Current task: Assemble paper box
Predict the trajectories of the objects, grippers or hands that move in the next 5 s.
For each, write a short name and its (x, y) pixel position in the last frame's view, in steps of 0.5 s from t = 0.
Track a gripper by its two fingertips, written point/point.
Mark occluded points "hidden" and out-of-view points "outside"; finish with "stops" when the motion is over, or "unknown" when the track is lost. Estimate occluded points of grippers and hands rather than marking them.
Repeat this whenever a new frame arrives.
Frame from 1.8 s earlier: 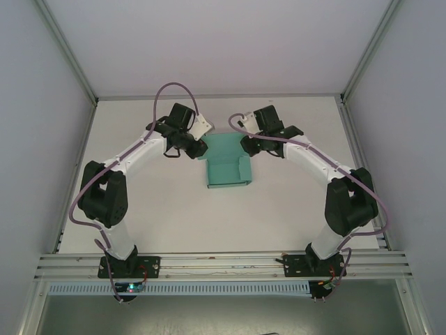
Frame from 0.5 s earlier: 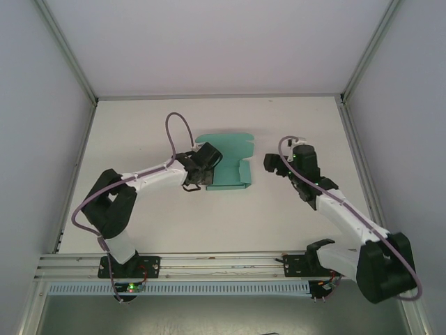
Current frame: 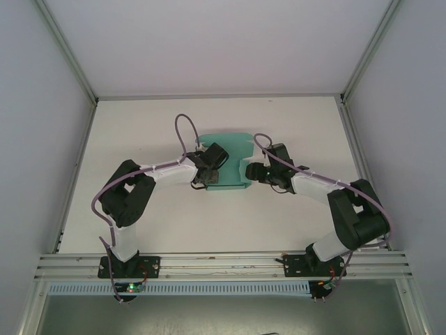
teal paper box: (226, 160) (226, 160) (226, 159) (231, 150) (230, 144) (220, 142) (214, 140) (218, 136) (223, 131) (221, 148) (219, 161)
robot's left gripper: (203, 174)/(212, 174) (207, 174)/(215, 175) (208, 175)/(216, 175) (210, 173)/(221, 173) (174, 146)/(200, 143) (183, 151)/(203, 150) (190, 141)/(207, 141) (186, 140)/(205, 139) (172, 149)/(195, 149) (155, 161)/(179, 158) (156, 164)/(180, 162)
robot's right gripper: (248, 170)/(259, 172) (237, 172)/(244, 173) (238, 175)/(244, 175) (245, 174)/(246, 174) (250, 138)/(251, 139) (215, 144)/(215, 144) (209, 140)/(210, 140) (213, 134)/(214, 133) (235, 138)/(236, 138) (240, 155)/(240, 154) (238, 175)/(241, 174)

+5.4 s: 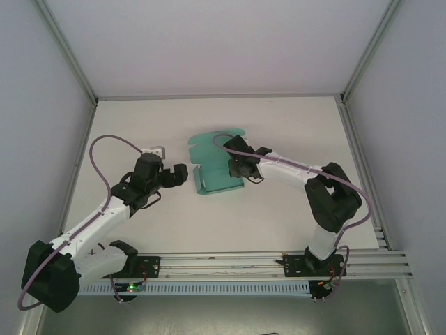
robot's left gripper: (160, 170)/(183, 167) (178, 180)/(194, 176) (195, 177)/(204, 174) (202, 173)/(209, 171) (197, 177)/(200, 177) (195, 176)/(196, 176) (193, 175)/(202, 175) (190, 176)/(201, 176) (191, 174)/(203, 174) (195, 176)/(206, 175) (198, 175)/(209, 174)
robot's right gripper: (233, 167)/(244, 166) (234, 169)/(242, 168) (233, 172)/(238, 171) (232, 173)/(236, 173) (230, 174)/(234, 174) (227, 174)/(231, 174) (229, 175)/(233, 175) (226, 171)/(236, 171) (234, 161)/(246, 162) (231, 173)/(239, 173) (232, 175)/(234, 175)

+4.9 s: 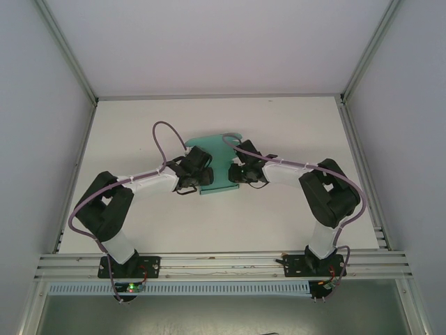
teal paper box: (217, 162) (222, 158) (216, 134) (197, 143) (197, 134) (216, 133) (225, 152) (227, 160) stops
robot's left gripper: (199, 176)/(210, 175) (180, 163)/(203, 159) (162, 160)/(182, 151) (181, 143)/(198, 139) (177, 150)/(196, 144) (178, 151)/(197, 146) (150, 166)/(173, 159) (147, 167)/(170, 159) (149, 169)/(172, 162) (153, 172)/(176, 165) (153, 172)/(176, 165)
robot's right gripper: (230, 175)/(235, 175) (237, 171)/(237, 171) (217, 136)/(217, 136) (202, 142)/(202, 142) (203, 139)/(203, 138) (229, 140)/(230, 140) (242, 162)/(242, 162) (240, 172)/(246, 171) (239, 163)/(251, 162) (241, 169)/(251, 168) (241, 170)/(248, 170)

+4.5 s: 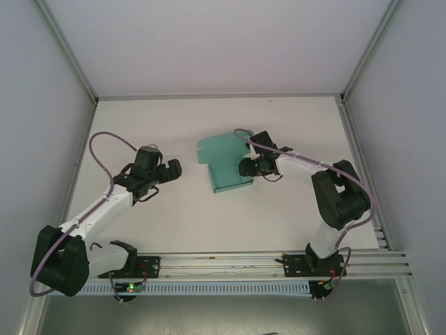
teal paper box: (228, 160) (228, 159) (226, 156) (220, 151) (215, 146) (208, 137) (205, 123) (209, 125) (213, 144) (219, 157) (223, 159)
robot's left gripper: (153, 172)/(176, 165) (153, 172)/(176, 165) (152, 171)/(175, 164) (147, 167)/(171, 159) (179, 144)/(197, 143) (188, 134)/(203, 134) (185, 132)/(201, 130) (180, 140)/(199, 138) (139, 165)/(164, 158) (134, 167)/(159, 160) (139, 168)/(164, 162)
robot's right gripper: (241, 168)/(251, 168) (241, 170)/(248, 170) (245, 170)/(247, 169) (243, 148)/(244, 148) (217, 136)/(218, 136) (209, 137)/(210, 136) (210, 126)/(211, 126) (220, 128)/(221, 128) (234, 149)/(235, 149) (237, 174)/(238, 174) (231, 168)/(243, 168)

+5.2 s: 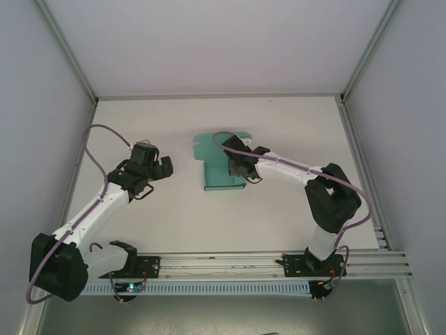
teal paper box: (223, 159) (225, 162) (225, 162) (218, 152) (213, 148) (208, 141) (206, 130) (206, 121) (206, 125) (206, 128) (217, 143)
robot's left gripper: (141, 168)/(166, 162) (147, 167)/(172, 162) (152, 170)/(175, 165) (156, 166)/(179, 161) (175, 148)/(194, 145) (191, 130)/(205, 129) (189, 123)/(204, 121) (185, 123)/(202, 119) (178, 120)/(197, 116) (177, 147)/(199, 145) (146, 163)/(171, 157)
robot's right gripper: (234, 165)/(247, 164) (234, 170)/(245, 170) (242, 180)/(245, 180) (239, 173)/(240, 173) (215, 146)/(215, 146) (210, 139)/(211, 139) (210, 127)/(210, 126) (206, 123)/(206, 123) (200, 120)/(201, 120) (213, 131)/(214, 131) (227, 151)/(228, 151)

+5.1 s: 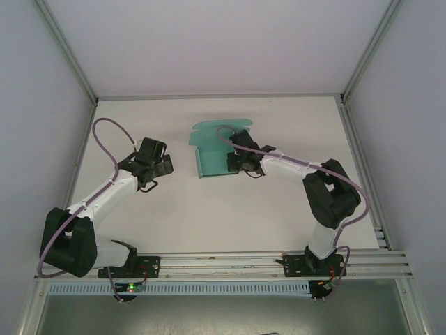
teal paper box: (220, 147) (222, 155) (223, 158) (223, 158) (222, 157) (222, 153) (222, 151) (223, 151) (224, 144) (226, 144) (229, 147)
robot's left gripper: (140, 168)/(165, 161) (138, 169)/(163, 162) (146, 165)/(170, 160) (178, 136)/(199, 141) (196, 138)/(205, 145) (198, 144)/(198, 145) (199, 139)/(199, 139) (199, 144)/(199, 144) (198, 143)/(198, 143) (202, 145)/(202, 145) (206, 149)/(206, 149)
robot's right gripper: (232, 160)/(233, 160) (238, 172)/(243, 172) (235, 160)/(248, 159) (237, 141)/(253, 125) (237, 140)/(242, 131) (241, 140)/(241, 139) (240, 136)/(240, 135) (246, 137)/(266, 131) (247, 152)/(260, 153) (247, 146)/(262, 145) (246, 153)/(258, 151)

